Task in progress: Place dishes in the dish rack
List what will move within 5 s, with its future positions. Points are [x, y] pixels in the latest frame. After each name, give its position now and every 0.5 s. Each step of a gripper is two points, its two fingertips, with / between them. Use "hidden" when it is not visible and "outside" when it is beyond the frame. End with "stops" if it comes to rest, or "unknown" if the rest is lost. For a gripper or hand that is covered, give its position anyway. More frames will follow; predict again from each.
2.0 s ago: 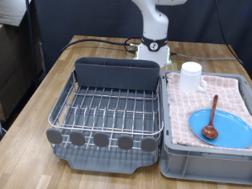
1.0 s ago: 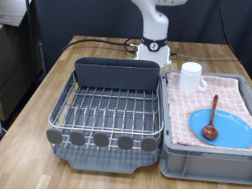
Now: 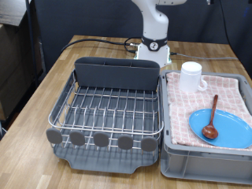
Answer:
gripper: [214, 4]/[248, 3] [222, 13]/outside [217, 37]/[250, 40] [217, 46]/[249, 50] [219, 68]/[250, 74] [217, 83]/[247, 89] [210, 94]/[239, 101] [206, 102]/[233, 108] [202, 105]/[229, 112] [203, 107]/[227, 114] [212, 109]/[220, 111]

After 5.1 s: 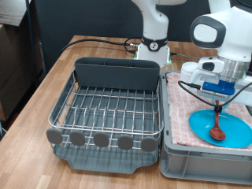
brown wooden spoon: [217, 122] [217, 122] [217, 122] [217, 122] [217, 122] [217, 122] [217, 122] [217, 121] [214, 118] [219, 109] [221, 90]
gripper: [216, 110]/[218, 111] [219, 109]/[219, 109] [221, 99]/[221, 99] [222, 95]/[222, 95] [215, 96]/[229, 100] [205, 101]/[232, 108] [201, 106]/[228, 114] [205, 109]/[223, 114] [213, 111]/[216, 112] [218, 102]/[221, 103] [219, 81]/[223, 82]

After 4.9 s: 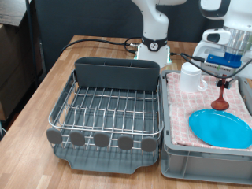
brown wooden spoon: [222, 93] [217, 74] [189, 65] [164, 53] [161, 50] [155, 45] [151, 43] [147, 44] [145, 47] [138, 54] [131, 61]
gripper: [220, 86]/[223, 87] [218, 68]/[221, 69] [196, 61]/[199, 62] [179, 50]/[181, 51] [173, 48]/[174, 49] [165, 44]/[166, 45] [160, 40]/[161, 41] [156, 40]/[157, 41] [153, 42]/[154, 43] [144, 46]/[144, 47] [139, 49]/[139, 53]

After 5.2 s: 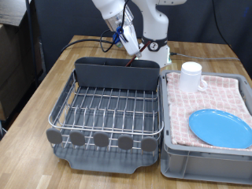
gripper: [139, 50]/[140, 55] [140, 52]/[143, 63] [148, 42]/[149, 54] [151, 32]/[153, 43] [150, 34]/[160, 45] [164, 42]/[184, 52] [172, 43]/[195, 52] [193, 47]/[219, 56] [203, 67]/[233, 71] [199, 87]/[227, 89] [194, 92]/[221, 94]

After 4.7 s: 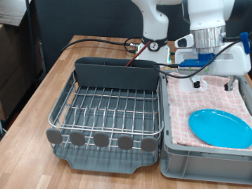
blue oval plate: [221, 129] [221, 129] [221, 129] [221, 129] [221, 129] [221, 129] [224, 129] [228, 129] [230, 128] [227, 124] [221, 115]
gripper: [199, 87]/[226, 90] [192, 96]/[219, 97] [191, 102]/[217, 104] [190, 107]/[215, 110] [190, 111]/[215, 114] [191, 113]/[216, 115] [194, 114]/[213, 115] [199, 115]/[206, 115] [202, 114]/[203, 114] [200, 106]/[201, 106] [196, 94]/[196, 94]

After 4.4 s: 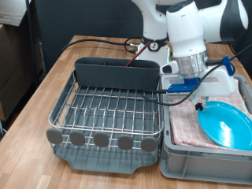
blue oval plate: [228, 126] [222, 117] [217, 107] [211, 98] [179, 84] [147, 69] [134, 63] [115, 58] [89, 53] [74, 50] [69, 51]
gripper: [201, 109]/[202, 109] [197, 96]/[198, 96] [191, 83]/[191, 83] [189, 76]/[190, 76] [169, 58]/[170, 58] [130, 43]/[130, 43] [120, 40]/[120, 40] [105, 31]/[106, 32] [73, 23]/[74, 24] [60, 21]/[61, 21] [59, 19]/[60, 20]

